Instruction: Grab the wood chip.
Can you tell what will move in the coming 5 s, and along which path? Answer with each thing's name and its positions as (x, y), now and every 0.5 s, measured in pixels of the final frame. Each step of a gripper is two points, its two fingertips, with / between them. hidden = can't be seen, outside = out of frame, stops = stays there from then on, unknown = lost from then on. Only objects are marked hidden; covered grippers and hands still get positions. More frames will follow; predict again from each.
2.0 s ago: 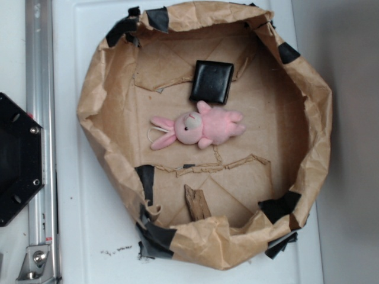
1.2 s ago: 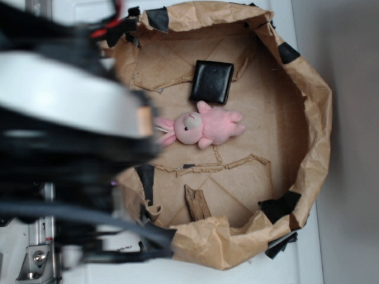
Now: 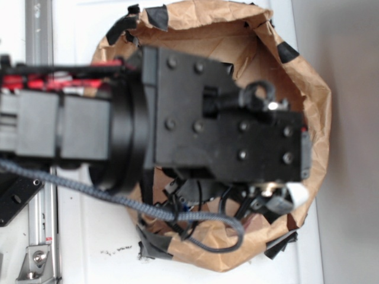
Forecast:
robot's right gripper: (236, 143)/(192, 179) (224, 163)/(181, 194) (225, 163)/(181, 195) (231, 176)/(183, 198) (227, 192)/(179, 206) (221, 207)/(171, 217) (223, 210)/(175, 219) (228, 213)/(192, 222) (216, 190)/(190, 200) (209, 149)/(197, 159) (234, 160)/(197, 182)

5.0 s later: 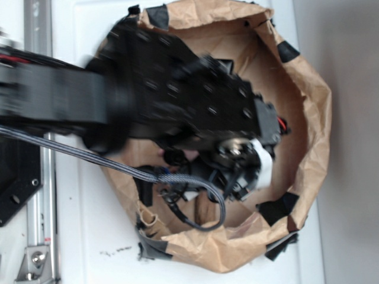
brown wood chip: (205, 208) (205, 208) (205, 208) hidden (227, 208) (227, 208) (227, 208) hidden hidden hidden hidden
robot's right gripper: (234, 160)/(197, 182) (235, 194)/(187, 202) (236, 197)/(194, 203) (232, 197)/(205, 204) (217, 159)/(207, 170) (235, 153)/(228, 167) (237, 158)/(216, 180) (246, 190)/(196, 203) (246, 204)/(196, 213) (244, 214)/(207, 220) (243, 205)/(213, 213)

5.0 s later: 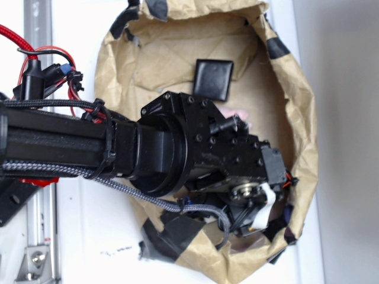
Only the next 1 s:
robot's right gripper: (243, 205)/(213, 213) (227, 164)/(206, 182) (227, 161)/(209, 182)

